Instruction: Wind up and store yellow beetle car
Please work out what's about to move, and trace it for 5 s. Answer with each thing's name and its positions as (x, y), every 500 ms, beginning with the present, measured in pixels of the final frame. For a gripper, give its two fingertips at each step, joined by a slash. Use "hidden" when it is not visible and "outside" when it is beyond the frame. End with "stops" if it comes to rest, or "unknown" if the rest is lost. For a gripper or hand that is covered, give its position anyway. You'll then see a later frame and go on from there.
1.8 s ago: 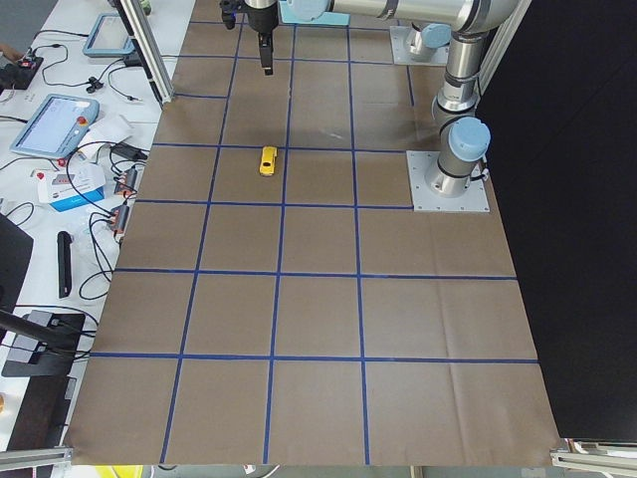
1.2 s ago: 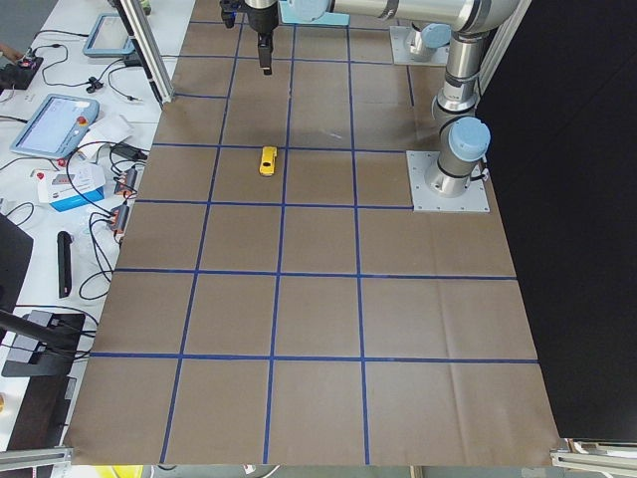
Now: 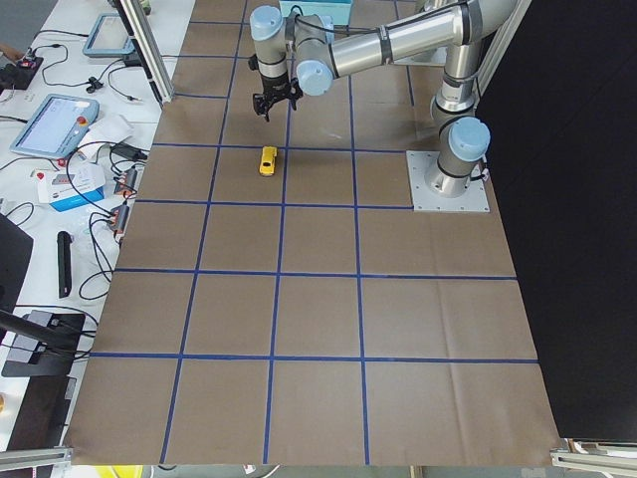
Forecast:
robot's left gripper: (270, 119)/(295, 108) (266, 141)/(291, 142) (256, 151)/(281, 154) (258, 156)/(282, 158) (260, 156)/(281, 158) (263, 156)/(277, 158) stops

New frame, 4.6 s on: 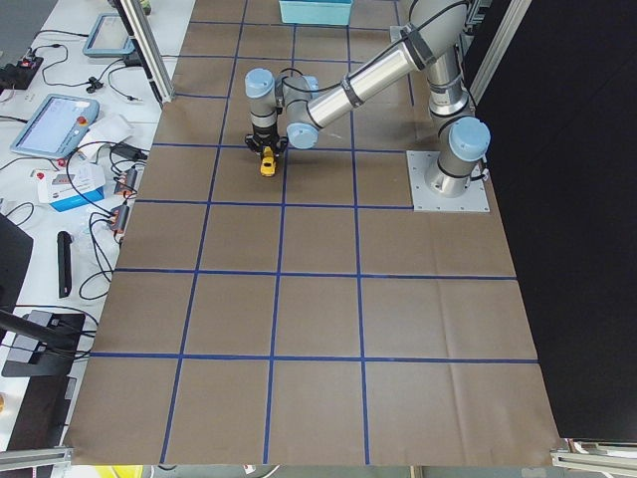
yellow toy beetle car: (268, 161) (268, 163) (268, 165) (268, 166) (268, 169) (268, 171) (268, 172) (268, 173) (268, 175) stops
robot's left gripper: (266, 157)/(277, 158) (266, 158)/(277, 159) (266, 160)/(277, 161) (265, 162)/(276, 163) (265, 165)/(277, 166) (266, 167)/(277, 168) (266, 170)/(277, 171) (266, 171)/(277, 172) (266, 172)/(277, 173) (266, 177)/(277, 177) (266, 178)/(277, 179)

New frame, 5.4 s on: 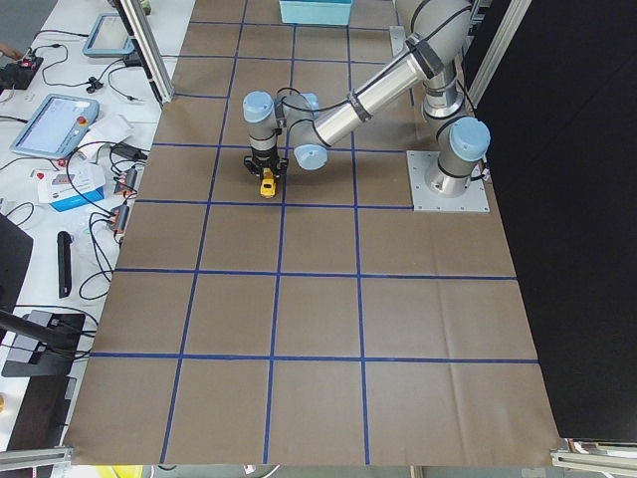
yellow toy beetle car: (268, 181) (268, 182) (268, 184) (268, 185) (269, 184) (271, 179) (273, 171) (275, 163) (277, 152) (280, 142) (282, 133)
robot's left gripper: (266, 179)/(277, 180) (266, 179)/(277, 180) (266, 180)/(278, 181) (266, 182)/(278, 183) (266, 183)/(278, 183) (258, 177)/(284, 177) (260, 144)/(287, 138) (268, 98)/(292, 82) (278, 84)/(285, 63) stops

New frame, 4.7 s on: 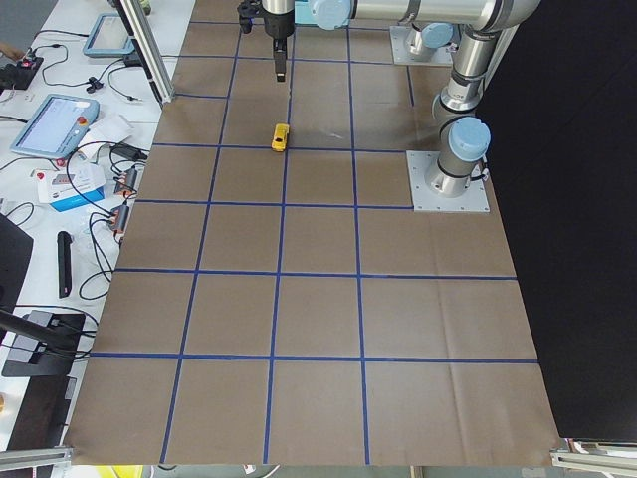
yellow toy beetle car: (281, 137) (282, 130) (284, 122) (285, 118) stops
robot's right gripper: outside outside outside outside outside outside outside (288, 39)/(275, 26) (290, 70)/(271, 59) (293, 91)/(272, 83) (297, 102)/(276, 94)

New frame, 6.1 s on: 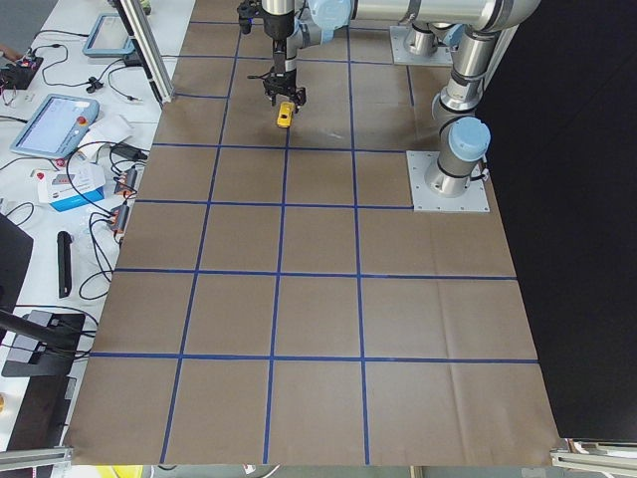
yellow toy beetle car: (285, 115) (283, 114) (278, 103) (270, 85) (262, 48) hidden hidden hidden hidden hidden hidden
robot's right gripper: (300, 111)/(279, 105) (296, 113)/(281, 108) (292, 111)/(282, 108) (281, 89)/(271, 84) (273, 44)/(263, 38) (274, 7)/outside outside outside outside outside outside

